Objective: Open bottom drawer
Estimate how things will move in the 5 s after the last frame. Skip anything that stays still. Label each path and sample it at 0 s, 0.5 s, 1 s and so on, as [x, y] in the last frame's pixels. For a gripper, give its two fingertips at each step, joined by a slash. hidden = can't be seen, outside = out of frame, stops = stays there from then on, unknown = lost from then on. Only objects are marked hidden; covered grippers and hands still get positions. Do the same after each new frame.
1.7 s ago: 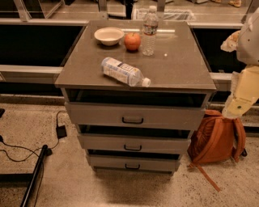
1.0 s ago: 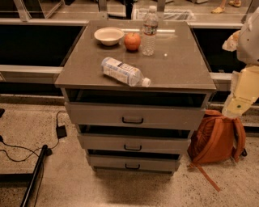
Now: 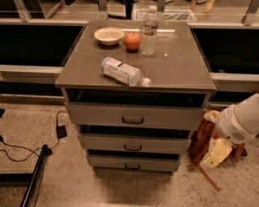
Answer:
white gripper with yellow fingers: [204, 116]/[204, 166] [199, 121]/[194, 167] [190, 134]/[183, 178] [179, 151]/[171, 192] [167, 168]/[159, 205] [163, 166]/[153, 205] [159, 164]/[146, 205] [160, 162]/[147, 201] [162, 163]/[150, 199] [158, 160]/[150, 194] [159, 157]/[151, 191]

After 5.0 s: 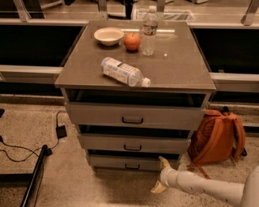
gray drawer with black handle: [133, 161] [133, 161] [133, 161] [133, 161] [133, 161] [133, 162] [133, 164] [133, 168] [132, 171] stops
white gripper with yellow fingers: [159, 157]/[151, 191] [162, 157]/[156, 190] [163, 155]/[158, 187] [159, 156]/[156, 183] [157, 156]/[155, 181] [156, 158]/[153, 182] [155, 163]/[153, 188] [156, 173]/[155, 198] [157, 178]/[155, 203] [154, 171]/[153, 195] [153, 168]/[152, 185]

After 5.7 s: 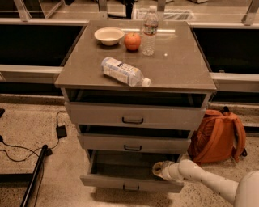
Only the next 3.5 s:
gray drawer with black handle: [132, 171] [132, 171] [132, 171] [132, 174] [132, 177] [131, 180] stops
white gripper with yellow fingers: [153, 167]/[153, 171] [153, 167]/[153, 170] [154, 171]/[153, 174] [154, 176]/[153, 178] [153, 183]/[153, 186] [152, 191]/[151, 194] [151, 192]/[151, 196] [151, 193]/[151, 196]

